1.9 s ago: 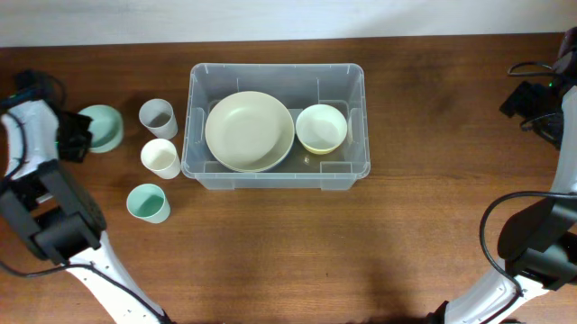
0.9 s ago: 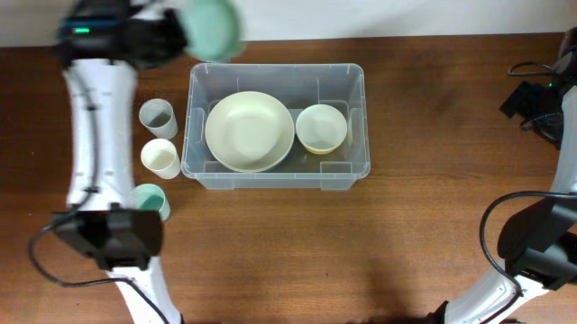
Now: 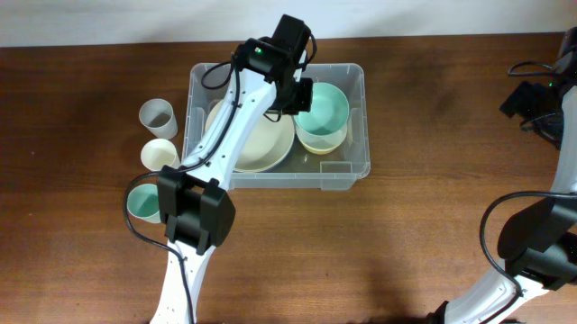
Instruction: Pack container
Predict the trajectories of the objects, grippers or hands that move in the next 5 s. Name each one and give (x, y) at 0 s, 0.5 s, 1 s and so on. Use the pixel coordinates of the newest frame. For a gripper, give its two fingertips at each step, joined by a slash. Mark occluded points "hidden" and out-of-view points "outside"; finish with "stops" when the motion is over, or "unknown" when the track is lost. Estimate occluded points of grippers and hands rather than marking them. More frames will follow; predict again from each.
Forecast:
green bowl: (322, 109) (321, 117) (323, 124) (326, 126) (325, 125) (323, 122) (324, 121) (323, 123) (325, 125) (327, 128) (325, 131)
robot's left gripper: (297, 107)/(297, 107) (295, 119)/(295, 119) (301, 121)/(301, 121) (303, 120)/(305, 121) (302, 114)/(304, 115) (301, 113)/(304, 113) (302, 113)/(302, 113) (301, 114)/(301, 114) (304, 118)/(304, 118) (305, 119)/(308, 120) (285, 117)/(325, 119)

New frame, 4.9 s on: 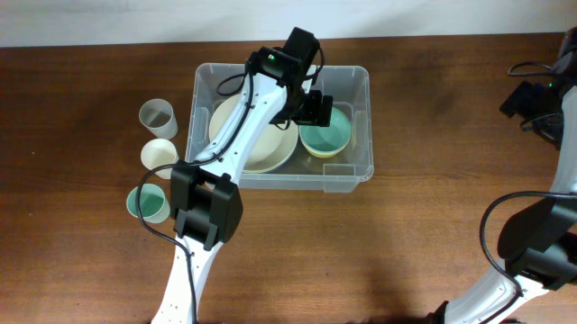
gray cup: (159, 119) (159, 119) (159, 119) (159, 119) (159, 119) (159, 119) (99, 72) (212, 44) (248, 89) (284, 133) (305, 156)
robot's left gripper: (287, 118)/(327, 121) (251, 96)/(292, 94) (123, 78)/(169, 61) (118, 115)/(157, 95) (132, 137)/(169, 118) (147, 127)/(150, 125) (89, 83)/(89, 83) (204, 53)/(205, 53) (280, 117)/(281, 117) (282, 139)/(282, 139) (295, 154)/(296, 154)

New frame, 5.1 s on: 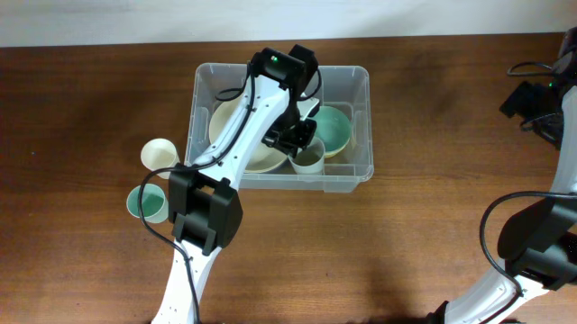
cream cup: (160, 158) (160, 158) (160, 158) (160, 158) (160, 158) (160, 158) (161, 158) (161, 158) (148, 102) (206, 78) (304, 125)
robot's left gripper: (295, 154)/(295, 155) (293, 151)/(298, 153) (276, 119)/(299, 126) (149, 86)/(201, 79) (111, 157)/(157, 136) (128, 180)/(168, 159) (124, 175)/(160, 153) (140, 166)/(149, 161) (112, 130)/(112, 130) (204, 82)/(204, 82) (301, 130)/(301, 130)

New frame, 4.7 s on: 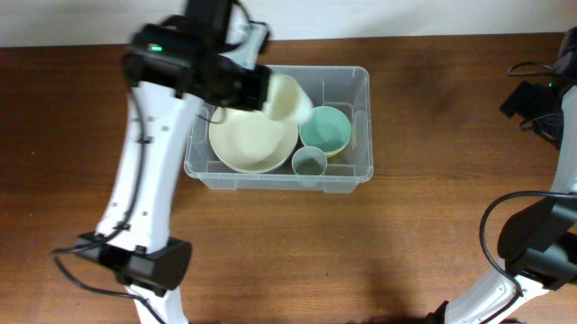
cream cup: (287, 99) (316, 142) (306, 146) (304, 146) (304, 149) (307, 153) (307, 157) stops
robot's left gripper: (266, 100)/(266, 100) (306, 138)/(306, 138) (291, 139)/(292, 139) (290, 139)/(290, 139) (291, 142)/(291, 142) (288, 141)/(297, 143) (273, 130)/(295, 137) (174, 98)/(206, 94) (101, 209)/(126, 186) (125, 230)/(144, 207) (135, 243)/(149, 220)

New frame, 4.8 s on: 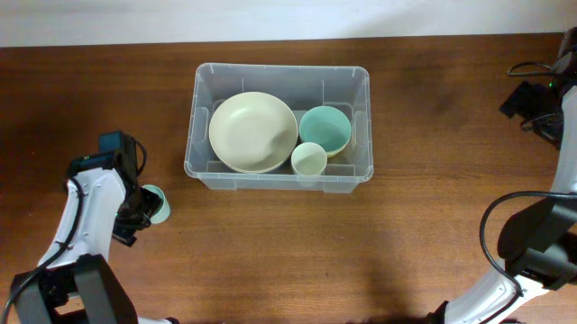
green cup: (148, 203) (132, 194) (141, 114) (268, 97) (314, 127) (313, 140) (311, 154) stops
robot's left gripper: (130, 240)/(146, 217) (141, 225)/(141, 225) (78, 110)/(78, 109) (265, 97)/(265, 97) (294, 135)/(294, 135) (289, 138)/(289, 138) (287, 143)/(293, 145) (237, 123)/(279, 132) (107, 145)/(163, 125) (90, 234)/(148, 203) (106, 270)/(162, 246)

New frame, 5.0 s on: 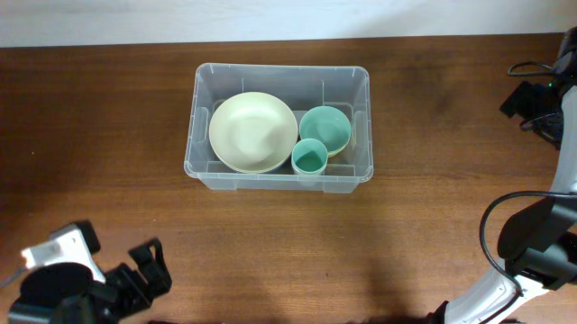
robot's left gripper: (106, 270)/(162, 246) (134, 189)/(190, 194) (133, 183)/(189, 188) (144, 192)/(199, 201) (148, 197)/(200, 206) (152, 201)/(202, 211) stops
robot's right gripper: (513, 116)/(555, 144) (513, 117)/(555, 144) (512, 117)/(555, 144) (512, 117)/(555, 144) (512, 117)/(555, 144) (512, 117)/(555, 144) (513, 117)/(555, 144) (513, 117)/(555, 144) (514, 114)/(557, 142) (492, 49)/(540, 76) (477, 99)/(523, 125)

